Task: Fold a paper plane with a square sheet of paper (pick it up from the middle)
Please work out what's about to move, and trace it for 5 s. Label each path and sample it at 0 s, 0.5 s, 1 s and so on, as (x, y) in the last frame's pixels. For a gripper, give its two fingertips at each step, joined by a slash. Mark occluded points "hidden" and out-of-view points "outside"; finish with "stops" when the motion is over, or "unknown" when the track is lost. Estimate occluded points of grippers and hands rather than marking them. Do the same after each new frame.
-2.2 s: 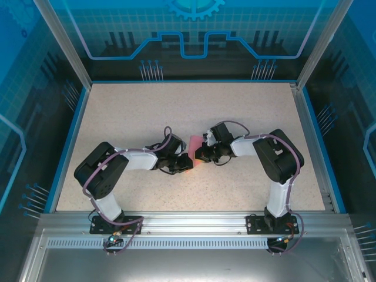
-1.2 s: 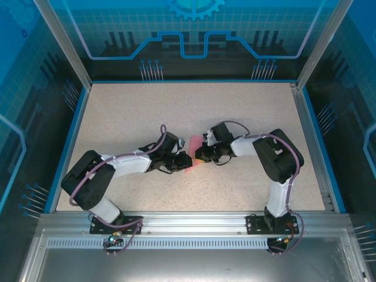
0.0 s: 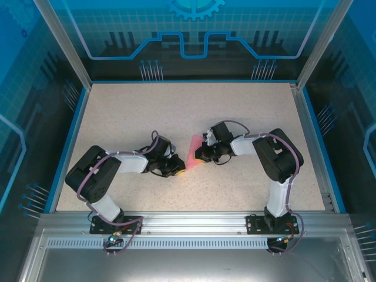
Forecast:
robot's left gripper: (184, 170)/(185, 169) (190, 161)/(192, 160) (189, 165)/(190, 164) (189, 165)/(190, 164) (189, 165)/(190, 164) (188, 160)/(190, 159) (192, 155)/(194, 154) (190, 157)/(191, 156) (190, 157)/(191, 156) (190, 155)/(193, 154) (191, 158)/(198, 157)
robot's right gripper: (195, 158)/(195, 158) (195, 158)/(195, 158) (195, 155)/(195, 155) (198, 161)/(198, 161) (207, 153)/(207, 153) (209, 149)/(213, 151) (204, 156)/(209, 159) (203, 157)/(209, 161) (201, 153)/(206, 157) (200, 152)/(203, 154) (201, 153)/(202, 154)

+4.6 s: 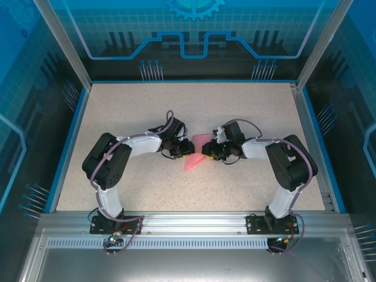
robot's left gripper: (190, 154)/(193, 153) (192, 160)/(199, 160) (189, 165)/(197, 167) (189, 163)/(196, 165) (189, 162)/(193, 164) (189, 163)/(192, 164) stops
robot's right gripper: (201, 153)/(203, 155) (201, 154)/(202, 154) (201, 153)/(202, 154) (201, 152)/(201, 153) (201, 152)/(201, 153) (201, 152)/(201, 153) (200, 152)/(203, 153) (208, 145)/(211, 147) (197, 153)/(198, 153) (192, 150)/(193, 151) (192, 150)/(193, 151)

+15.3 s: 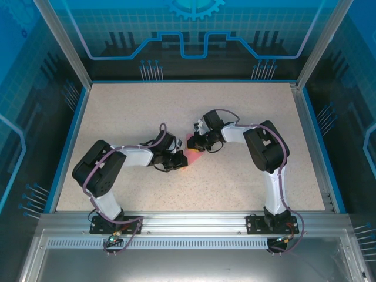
robot's right gripper: (187, 149)/(189, 150) (187, 149)/(189, 150) (187, 149)/(188, 149) (191, 143)/(193, 144) (188, 147)/(189, 147) (191, 146)/(192, 146) (197, 138)/(198, 138) (199, 135)/(200, 135) (204, 131)/(205, 131) (203, 137)/(205, 138) (191, 148)/(193, 148)

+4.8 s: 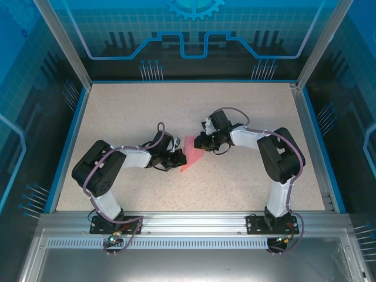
robot's left gripper: (186, 163)/(186, 163) (185, 164)/(186, 164) (178, 161)/(183, 159) (178, 163)/(184, 160) (179, 163)/(183, 161) (180, 162)/(183, 161) (181, 162)/(184, 161) (181, 163)/(185, 161) (183, 163)/(186, 161) (184, 162)/(186, 161) (188, 159)/(188, 159)
robot's right gripper: (194, 147)/(196, 147) (189, 149)/(191, 150) (190, 150)/(192, 151) (190, 150)/(192, 151) (190, 150)/(191, 151) (191, 150)/(193, 151) (194, 151)/(197, 152) (190, 156)/(192, 157) (191, 156)/(192, 157) (191, 156)/(192, 157) (200, 153)/(205, 156)

